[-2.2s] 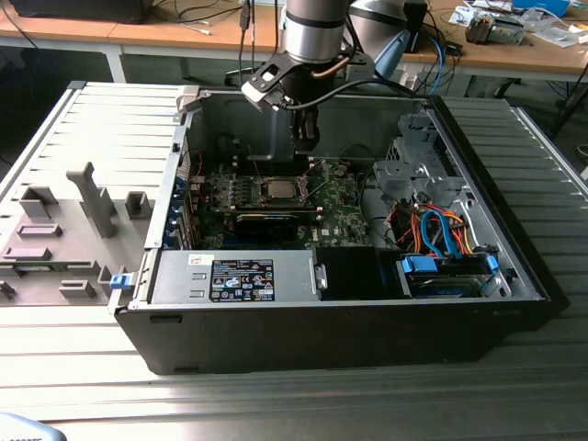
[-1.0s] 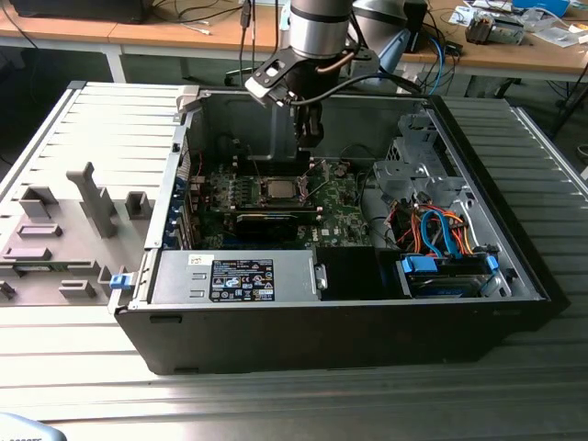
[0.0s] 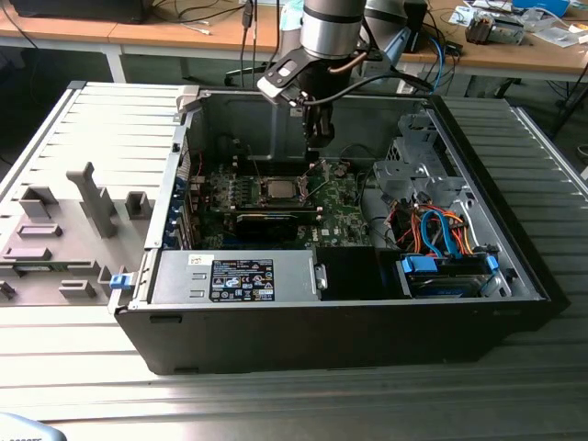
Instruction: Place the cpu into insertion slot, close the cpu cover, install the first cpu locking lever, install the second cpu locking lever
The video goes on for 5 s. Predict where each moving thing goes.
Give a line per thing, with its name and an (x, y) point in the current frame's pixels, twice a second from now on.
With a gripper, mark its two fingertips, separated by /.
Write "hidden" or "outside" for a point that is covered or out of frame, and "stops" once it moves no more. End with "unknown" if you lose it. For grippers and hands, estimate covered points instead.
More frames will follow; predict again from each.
gripper: (311, 162)/(311, 162) (312, 162)/(312, 162) (313, 162)/(313, 162) (315, 162)/(315, 162) (316, 163)/(316, 162) (318, 163)/(318, 162) (319, 163)/(319, 163) (322, 163)/(322, 163) (325, 164)/(324, 163) (327, 164)/(327, 164) (329, 164)/(329, 164)

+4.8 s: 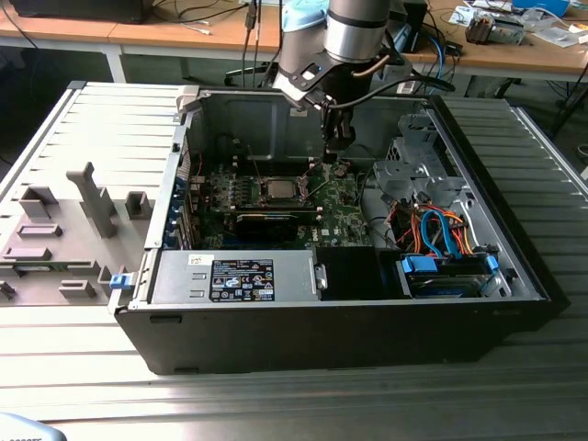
gripper: (329, 164)/(328, 164) (330, 165)/(330, 164) (332, 165)/(332, 165) (333, 166)/(333, 166) (334, 166)/(334, 166) (335, 167)/(335, 166) (336, 168)/(336, 168) (336, 169)/(336, 169) stops

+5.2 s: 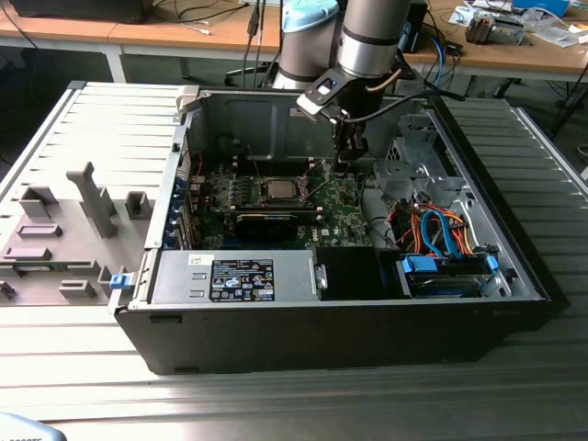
metal CPU socket cover: (314, 178) (314, 178) (314, 178) (312, 177) (311, 176) (309, 175) (306, 175) (303, 175) (299, 176) (295, 179) (290, 183)
metal CPU locking lever: (317, 189) (317, 189) (316, 188) (315, 187) (313, 186) (311, 184) (309, 184) (306, 183) stops
gripper: (339, 173)/(339, 173) (338, 174)/(338, 174) (334, 174)/(334, 174) (331, 174)/(331, 174) (327, 174)/(327, 174) (323, 174)/(323, 174) (319, 174)/(319, 174) (315, 174)/(315, 174) (312, 174)/(312, 174) stops

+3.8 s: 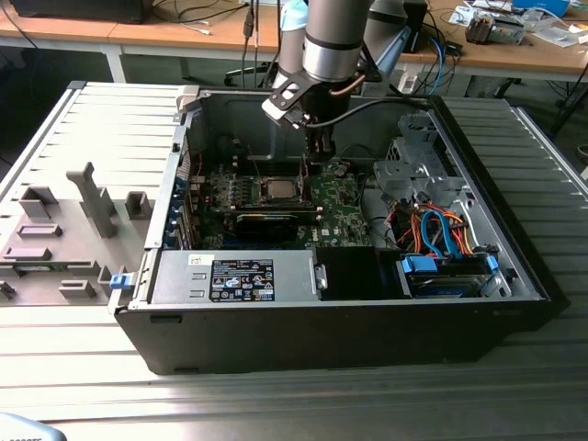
metal CPU socket cover: (301, 175) (297, 178) (292, 181) (287, 185) (282, 188) stops
metal CPU locking lever: (305, 183) (304, 183) (302, 183) (301, 183) (300, 183) (297, 183) (295, 183) (292, 184) (290, 185) stops
gripper: (313, 174)/(313, 174) (311, 174)/(311, 174) (309, 175)/(309, 174) (306, 175)/(306, 174) (302, 176)/(301, 176) (297, 177)/(297, 177) (293, 177)/(293, 177) (288, 177)/(288, 177) (283, 178)/(283, 177) (281, 179)/(281, 179) (278, 183)/(278, 183)

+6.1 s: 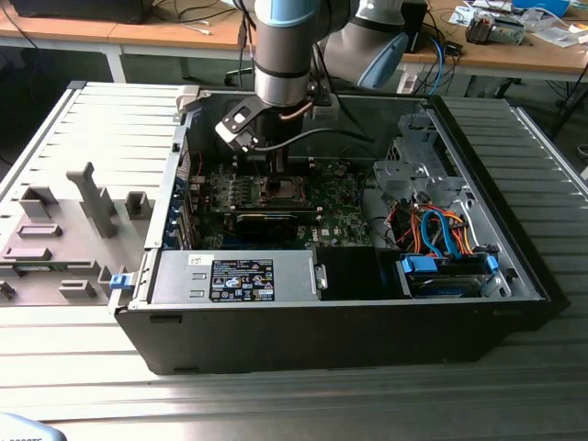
gripper: (274, 191)/(274, 190) (274, 192)/(274, 191) (274, 192)/(274, 192) (278, 192)/(278, 192) (281, 190)/(281, 190) (283, 186)/(283, 186) (284, 181)/(284, 181) (284, 175)/(284, 175) stops

